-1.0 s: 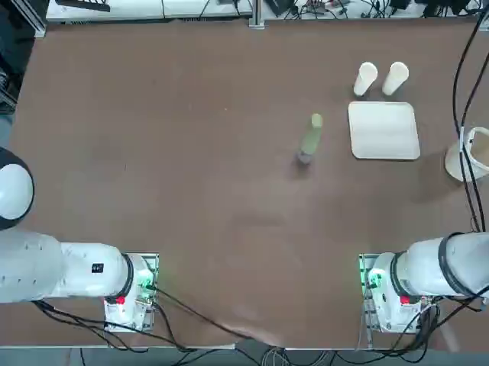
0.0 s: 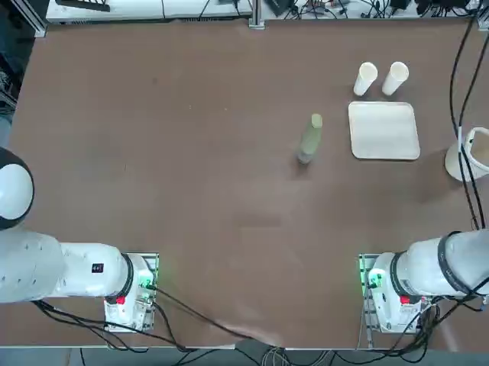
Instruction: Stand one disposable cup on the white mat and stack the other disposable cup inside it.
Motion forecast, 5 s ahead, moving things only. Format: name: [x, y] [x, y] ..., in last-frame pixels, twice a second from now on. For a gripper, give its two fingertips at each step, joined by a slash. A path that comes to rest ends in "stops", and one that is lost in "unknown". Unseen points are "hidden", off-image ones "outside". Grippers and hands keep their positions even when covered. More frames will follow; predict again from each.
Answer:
white disposable cup: [365, 79] [365, 79] [365, 79] [365, 79] [365, 79] [366, 79] [371, 80] [379, 80] [386, 92] [390, 111] [390, 115]
right gripper: outside outside [360, 56]/[379, 53] [359, 73]/[376, 69] [357, 78]/[373, 74] [358, 79]/[368, 77] [364, 78]/[370, 77] [373, 76]/[379, 74] [379, 88]/[385, 85] [382, 108]/[388, 105] [383, 112]/[393, 108]

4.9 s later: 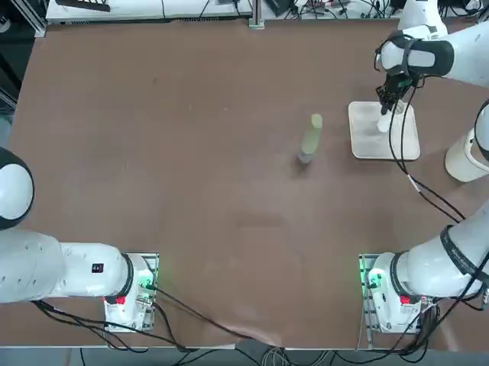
white disposable cup: hidden [395, 79] [395, 79] [395, 79] [395, 79] [397, 78] [403, 75] [415, 71] [412, 86] [405, 94] [397, 105]
right gripper: [384, 114]/[390, 111] [382, 104]/[399, 100] [386, 72]/[407, 66] [384, 68]/[405, 63] [384, 76]/[401, 71] [387, 77]/[399, 73] [395, 74]/[402, 70] [407, 70]/[414, 66] [403, 84]/[411, 79] [398, 90]/[407, 86] [395, 94]/[407, 91]

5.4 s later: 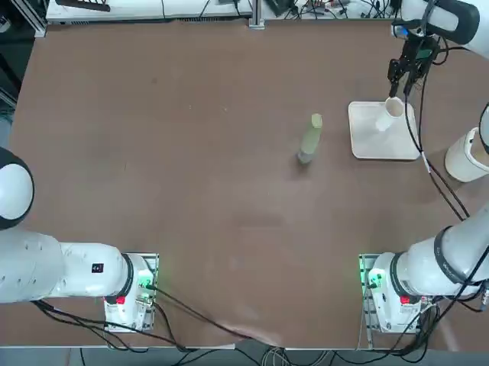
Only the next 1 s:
right gripper: [392, 97]/[407, 95] [402, 56]/[423, 53] [407, 35]/[431, 32]

